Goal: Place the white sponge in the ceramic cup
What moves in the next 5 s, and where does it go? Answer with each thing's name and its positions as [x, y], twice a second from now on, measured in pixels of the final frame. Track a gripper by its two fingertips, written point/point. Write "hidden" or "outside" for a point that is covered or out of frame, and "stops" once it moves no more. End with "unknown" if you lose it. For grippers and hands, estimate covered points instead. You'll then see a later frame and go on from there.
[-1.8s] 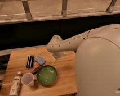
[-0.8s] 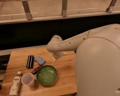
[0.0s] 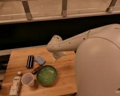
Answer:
robot's right gripper: [54, 63]/[64, 55] [54, 63]/[64, 55] [48, 59]/[56, 49] [43, 57]/[50, 46] [46, 59]/[53, 48] [41, 58]/[46, 48] [37, 58]/[42, 48] [36, 59]/[42, 50] [35, 61]/[41, 52] [34, 63]/[40, 54] [34, 64]/[40, 56]

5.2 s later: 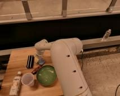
pale blue-white sponge: [40, 61] [40, 58] [40, 56] [40, 54] [40, 53] [39, 52] [37, 55] [32, 59] [31, 60] [25, 65] [23, 69]
robot's right gripper: [35, 63]/[39, 57] [36, 61]/[38, 59] [36, 59]/[37, 57] [37, 51]/[39, 49] [39, 49]/[41, 46] [36, 48]/[38, 45] [33, 52]/[35, 48] [27, 57]/[28, 54] [26, 58]/[28, 54] [18, 64]/[20, 60] [15, 67]/[17, 63]

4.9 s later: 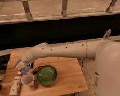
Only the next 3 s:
pale blue-white sponge: [23, 68] [23, 73] [25, 76] [26, 75] [28, 74] [28, 73] [29, 74]
translucent white cup: [28, 80] [28, 79] [28, 79] [29, 79] [30, 78] [30, 77] [31, 77]
robot's right gripper: [16, 66]/[17, 62] [15, 71]/[17, 67] [16, 74]/[18, 70] [19, 74]/[21, 70] [22, 74]/[24, 65] [21, 78]/[25, 62] [21, 78]/[25, 62]

